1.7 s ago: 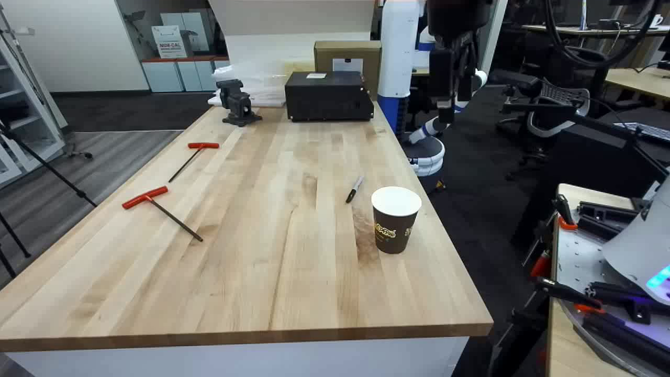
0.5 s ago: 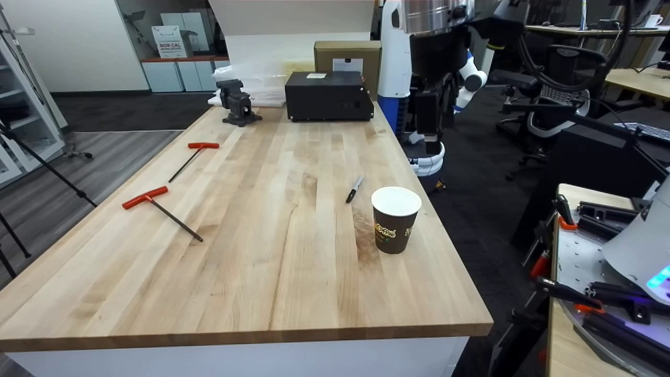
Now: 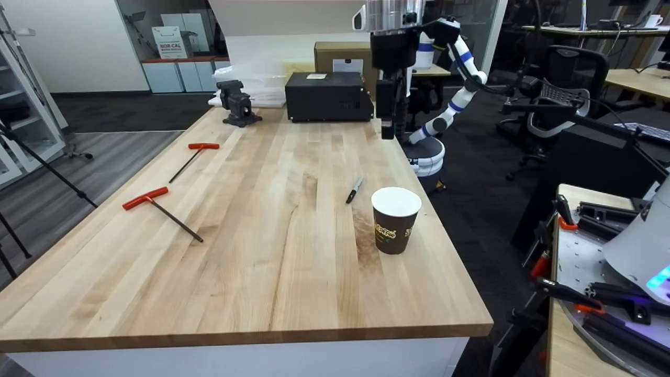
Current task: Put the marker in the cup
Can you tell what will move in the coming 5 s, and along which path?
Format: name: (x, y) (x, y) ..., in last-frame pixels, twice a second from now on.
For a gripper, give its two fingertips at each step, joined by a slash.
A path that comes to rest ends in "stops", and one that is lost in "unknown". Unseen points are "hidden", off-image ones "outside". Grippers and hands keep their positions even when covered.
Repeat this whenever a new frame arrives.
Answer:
gripper: (396, 122)/(388, 138) (368, 126)/(372, 133) (370, 143)/(387, 148) (357, 145)/(379, 156) (346, 143)/(368, 157) (347, 147)/(374, 159) (348, 160)/(376, 173) (345, 176)/(374, 193) (347, 181)/(376, 196) (342, 187)/(371, 201) (334, 193)/(349, 200)

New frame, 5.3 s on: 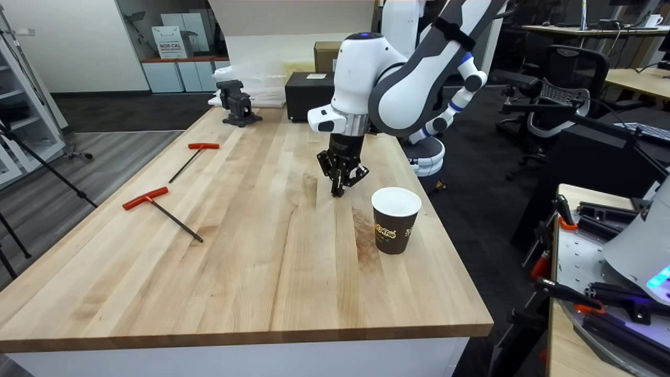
grey marker with black cap: (345, 184) (342, 169) (337, 158) (338, 133) (352, 109) (376, 130) (396, 153) (390, 179) (383, 190) (371, 183) (362, 170)
gripper: (334, 191)/(340, 194) (331, 177)/(335, 179) (325, 167)/(329, 169) (322, 141)/(326, 144) (331, 116)/(335, 118) (367, 125)/(371, 129) (371, 151)/(375, 155) (367, 183)/(370, 188) (356, 192)/(360, 198) (345, 185)/(348, 190) (335, 168)/(337, 173)

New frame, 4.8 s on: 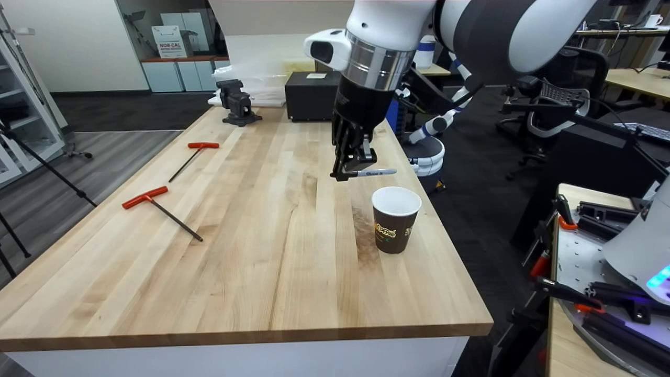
grey marker with black cap: (363, 174) (361, 165) (363, 164) (366, 161) (369, 151) (380, 154) (383, 161) (386, 170) (387, 184) (383, 194) (381, 202)
gripper: (338, 174)/(341, 179) (334, 163)/(336, 168) (338, 161)/(339, 166) (337, 158)/(338, 163) (340, 143)/(340, 148) (353, 145)/(353, 150) (355, 151)/(354, 156) (359, 161)/(358, 166) (358, 175)/(358, 180) (357, 193)/(357, 198) (349, 194)/(349, 199)

